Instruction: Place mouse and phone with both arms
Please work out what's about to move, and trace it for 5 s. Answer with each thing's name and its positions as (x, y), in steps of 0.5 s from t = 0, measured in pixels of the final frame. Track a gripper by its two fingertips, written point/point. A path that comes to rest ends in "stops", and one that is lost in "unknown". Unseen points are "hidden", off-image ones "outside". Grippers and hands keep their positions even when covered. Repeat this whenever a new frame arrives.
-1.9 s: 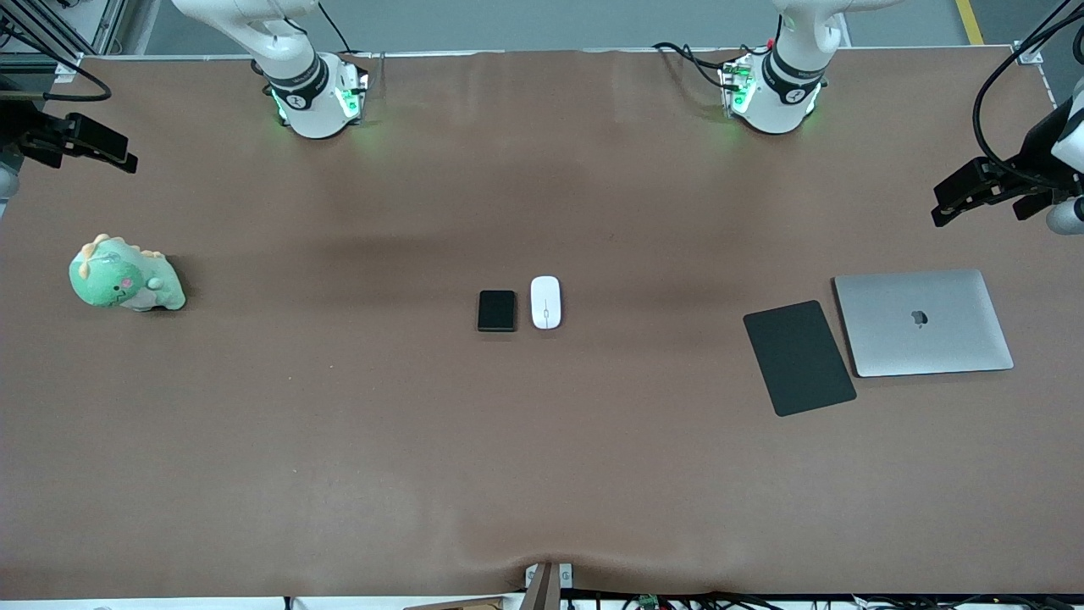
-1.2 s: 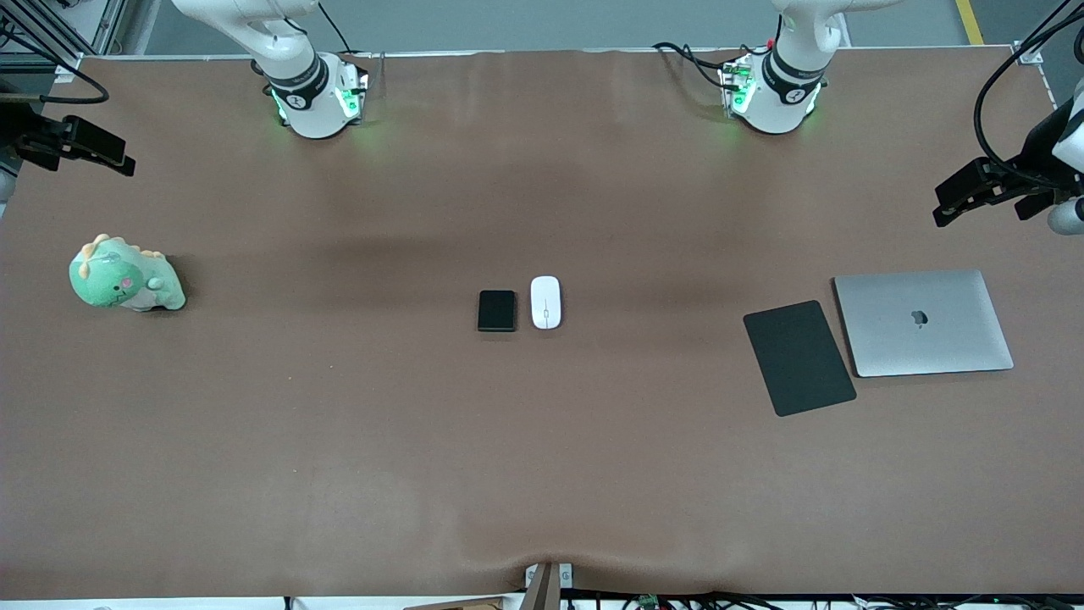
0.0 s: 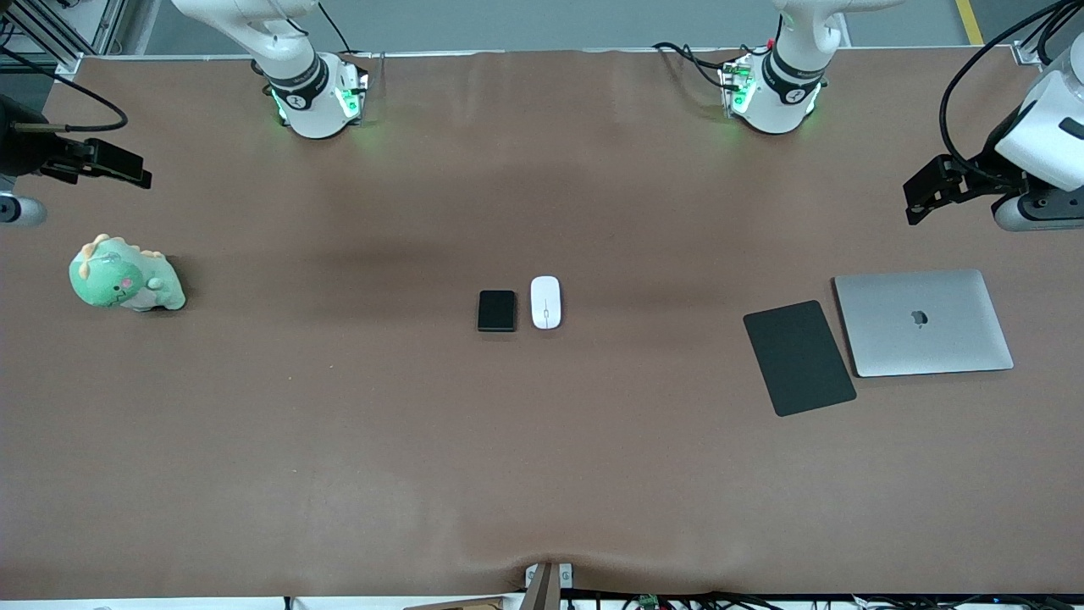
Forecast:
white computer mouse: (545, 302) (545, 302) (545, 302) (545, 302) (545, 302) hidden hidden hidden hidden hidden (876, 405)
robot's left gripper: (912, 219)/(990, 216) (902, 218)/(981, 216) (883, 227)/(957, 225) (714, 273)/(776, 274) (591, 293)/(644, 291) (527, 301)/(572, 297) (524, 306)/(564, 301) (529, 306)/(555, 303) (552, 329)/(580, 325) (639, 383)/(671, 375) (788, 411)/(821, 402)
robot's right gripper: (81, 177)/(149, 181) (90, 186)/(155, 190) (98, 193)/(162, 198) (100, 198)/(164, 202) (128, 184)/(190, 186) (147, 192)/(206, 193) (171, 210)/(226, 210) (200, 225)/(253, 223) (234, 238)/(287, 235) (302, 247)/(353, 248) (346, 258)/(397, 259)

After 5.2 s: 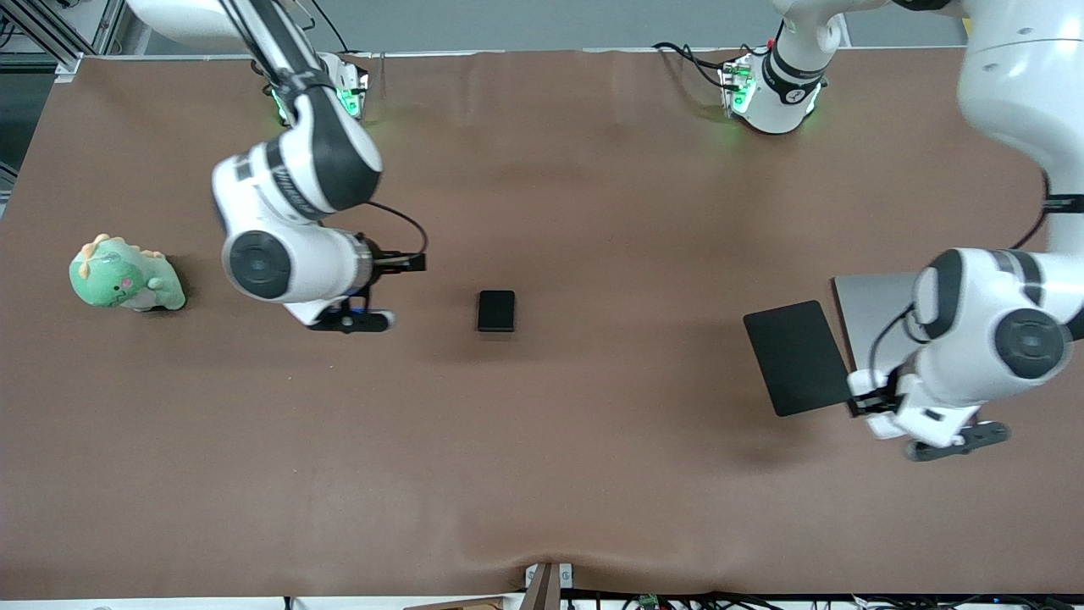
white computer mouse: (876, 405) (894, 394) (864, 387) (824, 376) (809, 364) stops
small black phone: (496, 310) (496, 310) (496, 310) (496, 310) (496, 310) (496, 310) (496, 310) (476, 316) (431, 325) (379, 333) (323, 323)
robot's left gripper: (859, 411)/(891, 402) (879, 402)/(908, 393) (845, 395)/(872, 387) (804, 384)/(829, 376) (791, 372)/(816, 364) (786, 376)/(822, 366) (813, 404)/(863, 392) (849, 380)/(909, 366) (854, 332)/(920, 318) (863, 305)/(933, 294) (880, 270)/(956, 264)
robot's right gripper: (368, 261)/(419, 261) (419, 277)/(466, 276) (447, 296)/(492, 296) (462, 304)/(506, 305) (473, 310)/(515, 311) (478, 311)/(520, 312) (480, 311)/(515, 311) (460, 313)/(495, 316) (417, 325)/(453, 330) (362, 332)/(397, 336) (303, 323)/(339, 325)

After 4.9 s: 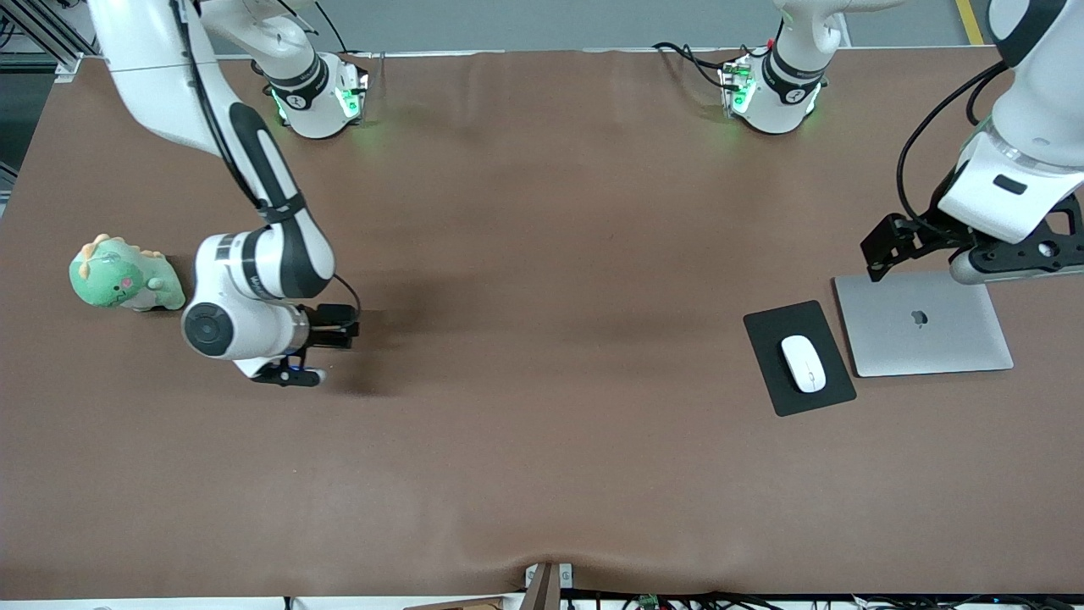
small black phone: (332, 325) (290, 314) (259, 306) (250, 301) stops
robot's left gripper: (874, 277)/(949, 269) (909, 252)/(985, 249) (899, 250)/(974, 248) (904, 247)/(979, 245) (917, 249)/(991, 245) (907, 248)/(981, 245) (905, 249)/(980, 246) (910, 250)/(985, 246) (911, 252)/(985, 248) (911, 252)/(986, 248) (898, 252)/(972, 250)
robot's right gripper: (318, 325)/(354, 327) (268, 314)/(303, 315) (242, 308)/(276, 307) (231, 302)/(264, 301) (227, 298)/(265, 297) (205, 324)/(247, 322) (158, 345)/(205, 333) (117, 364)/(171, 348) (51, 371)/(117, 352) (22, 302)/(92, 284) (7, 223)/(78, 221)

